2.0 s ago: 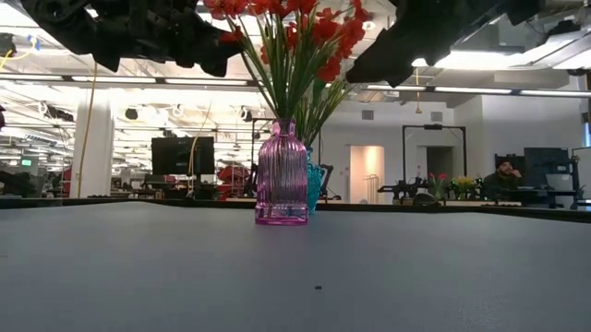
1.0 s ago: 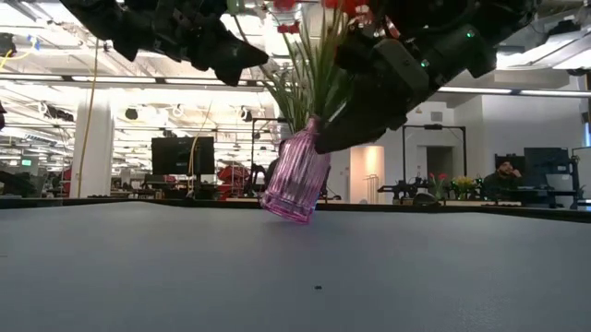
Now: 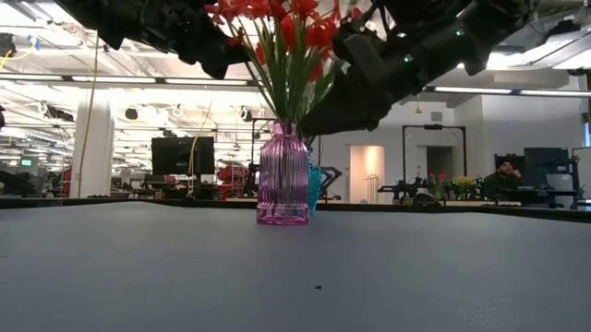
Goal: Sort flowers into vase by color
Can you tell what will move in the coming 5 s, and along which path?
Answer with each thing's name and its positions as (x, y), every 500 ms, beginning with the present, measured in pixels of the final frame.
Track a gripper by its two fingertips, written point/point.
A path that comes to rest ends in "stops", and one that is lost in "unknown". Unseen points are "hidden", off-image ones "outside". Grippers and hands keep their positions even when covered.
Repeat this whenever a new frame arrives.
pink ribbed glass vase: (283, 177) (279, 177) (275, 176) (274, 176) (273, 176) (272, 176) stops
robot's left gripper: (252, 56)/(252, 56) (251, 54)/(251, 54) (256, 53)/(256, 53) (265, 85)/(265, 85) (265, 80)/(260, 74) (250, 84)/(242, 76) (216, 91)/(196, 81) (206, 70)/(179, 62) (186, 42)/(157, 31) (175, 47)/(150, 37) (200, 54)/(189, 43)
robot's right gripper: (302, 127)/(307, 133) (284, 136)/(291, 142) (285, 137)/(292, 143) (284, 137)/(291, 143) (285, 138)/(292, 144) (285, 138)/(292, 144) (285, 138)/(292, 144) (284, 137)/(292, 144) (282, 134)/(289, 141) stops

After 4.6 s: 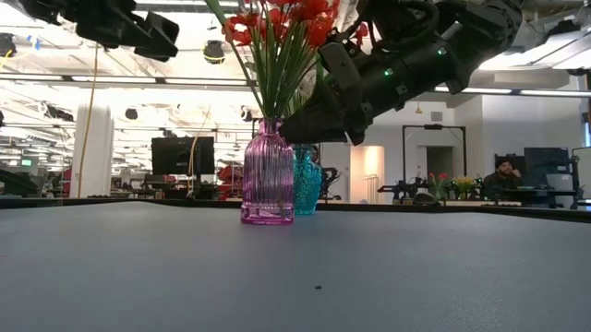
robot's left gripper: (174, 52)/(152, 44) (207, 54)/(198, 43) (235, 62)/(229, 52) (243, 48)/(235, 37) (239, 49)/(239, 48) (245, 62)/(245, 62) (250, 67)/(250, 67) (263, 86)/(263, 85) (248, 82)/(240, 71) (197, 69)/(184, 60) (184, 112)/(176, 106)
robot's right gripper: (281, 132)/(288, 140) (281, 132)/(288, 139) (281, 131)/(288, 139) (281, 132)/(288, 140) (281, 132)/(288, 140) (280, 131)/(287, 138) (280, 130)/(287, 138) (281, 131)/(288, 139) (290, 127)/(296, 134) (353, 90)/(353, 99) (403, 74)/(400, 81)

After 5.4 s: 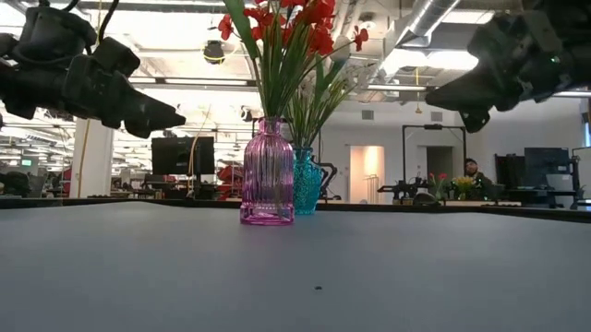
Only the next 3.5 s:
robot's left gripper: (183, 120)/(174, 112) (183, 121)/(181, 112) (166, 112)/(165, 102) (165, 108)/(163, 96) stops
robot's right gripper: (424, 100)/(424, 101) (438, 101)/(438, 102) (461, 112)/(461, 113) (472, 88)/(471, 89) stops

